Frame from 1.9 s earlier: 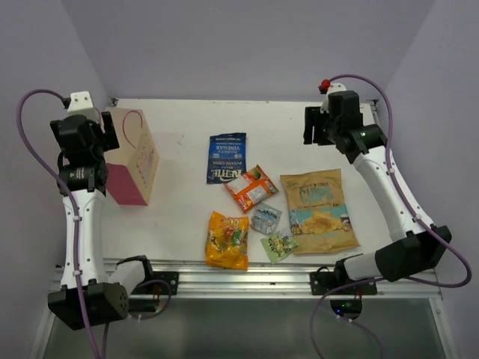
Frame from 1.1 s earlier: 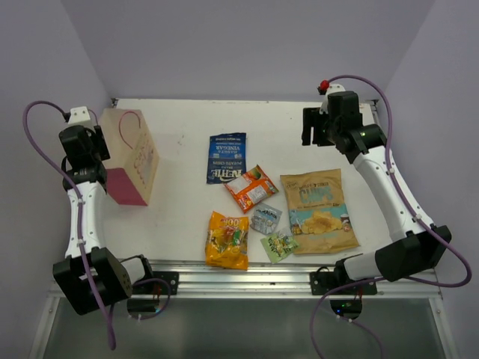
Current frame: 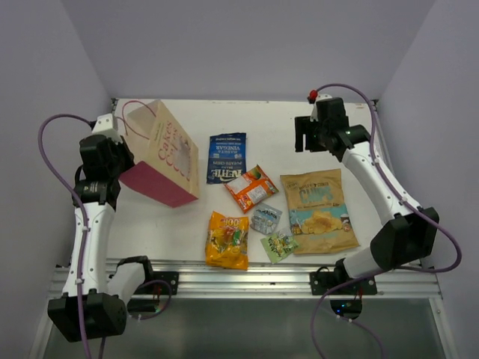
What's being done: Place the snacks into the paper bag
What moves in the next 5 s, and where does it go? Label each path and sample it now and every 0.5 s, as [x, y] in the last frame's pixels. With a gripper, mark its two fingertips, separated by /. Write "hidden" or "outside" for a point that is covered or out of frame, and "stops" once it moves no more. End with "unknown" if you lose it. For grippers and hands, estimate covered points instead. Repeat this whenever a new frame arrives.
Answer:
pink and tan paper bag: [160, 156] [172, 176] [166, 178] [163, 178] [162, 179] [164, 179] [163, 179] [163, 178] [168, 179] [174, 180] [176, 180]
large brown chips bag: [319, 212] [319, 212] [319, 212] [319, 212] [316, 214] [317, 207] [316, 174] [269, 107] [225, 79] [195, 64] [180, 83]
robot's left gripper: [132, 154]/[132, 154] [145, 169]/[145, 169] [146, 162]/[146, 162] [143, 170]/[143, 170] [143, 171]/[143, 171] [144, 169]/[144, 169] [143, 164]/[143, 164] [143, 164]/[143, 164] [150, 165]/[150, 165] [157, 165]/[157, 165] [158, 164]/[158, 164]
robot's right gripper: [297, 146]/[317, 144] [311, 169]/[333, 169] [317, 179]/[340, 181] [320, 189]/[345, 191] [326, 193]/[332, 194] [329, 191]/[329, 191] [330, 158]/[330, 158] [287, 77]/[287, 77] [238, 60]/[238, 60] [225, 28]/[225, 28] [196, 47]/[196, 47]

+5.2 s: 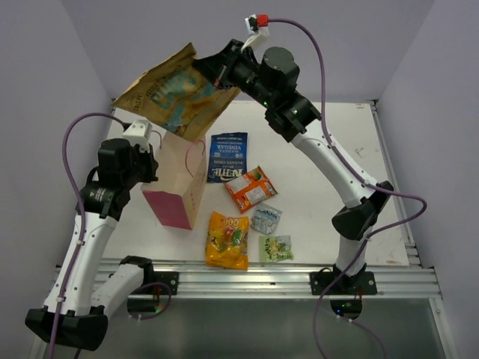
large brown chips bag: [177, 94] [168, 111] [158, 126] [150, 139] [152, 146] [158, 147] [176, 158] stops
yellow-orange candy bag: [228, 241] [228, 241] [228, 241] [228, 241] [228, 241] [228, 241] [228, 241] [228, 241] [228, 241] [234, 235] [238, 174]
robot's right gripper: [194, 62]/[194, 62] [183, 74]/[183, 74] [162, 97]/[162, 97] [158, 121]/[158, 121] [165, 144]/[165, 144] [183, 131]/[200, 131] [226, 120]/[247, 118] [238, 202]/[257, 199] [236, 226]/[253, 221] [240, 226]/[240, 226] [249, 159]/[249, 159]

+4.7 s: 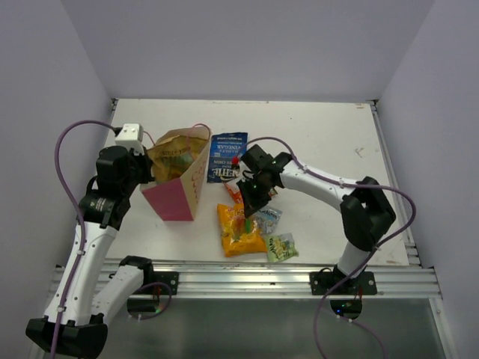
yellow-orange candy bag: [240, 230] [235, 125] [209, 85] [187, 104] [196, 139] [179, 131] [167, 125] [163, 124] [166, 136] [170, 146] [171, 147]
robot's right gripper: [246, 215]/[246, 215] [253, 95]/[253, 95] [210, 90]/[210, 90] [182, 105]/[182, 105] [202, 138]/[202, 138] [173, 124]/[173, 124] [159, 123]/[159, 123] [153, 122]/[153, 122] [155, 131]/[155, 131] [160, 151]/[169, 147] [197, 101]/[220, 92]

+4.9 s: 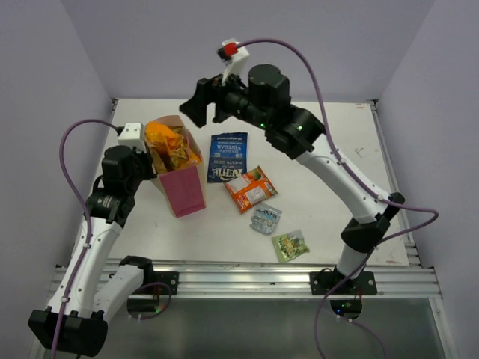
yellow-orange candy bag: [171, 147] [167, 150] [166, 153] [167, 154] [167, 154] [167, 154] [169, 156] [171, 158] stops
blue Kettle chips bag: [227, 158] [227, 158] [228, 156] [230, 155] [232, 155] [226, 125] [188, 128] [159, 144] [163, 153] [169, 155] [170, 154]
orange and white snack packet: [251, 189] [251, 189] [251, 189] [251, 189] [251, 190] [254, 197] stops
robot's left gripper: [151, 158]/[151, 158] [139, 164]/[139, 164] [140, 163]/[140, 163] [142, 162]/[142, 162] [142, 162]/[142, 162] [144, 161]/[144, 161] [145, 161]/[145, 161] [145, 163]/[145, 163] [146, 162]/[146, 162] stops
robot's right gripper: [182, 106]/[203, 95] [231, 148]/[251, 145] [237, 148]/[243, 148] [231, 153]/[248, 150] [241, 155]/[244, 155] [242, 137]/[243, 137] [178, 90]/[179, 90] [170, 147]/[171, 146] [176, 157]/[177, 156] [168, 156]/[188, 135] [240, 164]/[264, 152]

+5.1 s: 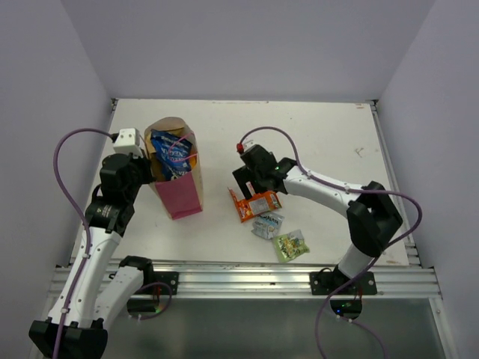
orange and white snack packet: [255, 200] [254, 197] [210, 166] [166, 135] [165, 158] [168, 164] [175, 159] [175, 159] [175, 159] [175, 159] [171, 165]
small silver snack packet: [267, 224] [267, 224] [267, 224] [267, 224] [267, 224] [267, 224] [267, 224] [267, 224] [250, 186] [231, 145] [179, 133]
robot's right gripper: [248, 191]/[270, 179] [247, 197]/[259, 191] [247, 156]/[247, 155] [166, 123]/[167, 123] [161, 159]/[162, 159] [164, 172]/[182, 152] [231, 159]/[256, 141] [258, 228]/[277, 214] [259, 220]/[259, 220] [225, 132]/[225, 132] [172, 135]/[172, 135]

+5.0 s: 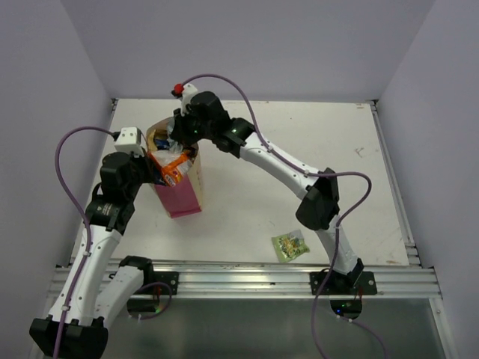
small green snack packet: [290, 246] [290, 246] [290, 246] [290, 246] [288, 246] [275, 234] [244, 179] [214, 167] [185, 156] [168, 148] [171, 147]
robot's right gripper: [172, 135]/[172, 135] [164, 144]/[181, 133] [249, 201]/[268, 189] [274, 239]/[294, 231] [279, 245]/[295, 239] [281, 233]/[281, 233] [250, 175]/[250, 175] [187, 126]/[187, 126] [171, 148]/[171, 148] [182, 138]/[195, 129] [198, 145]/[207, 140]

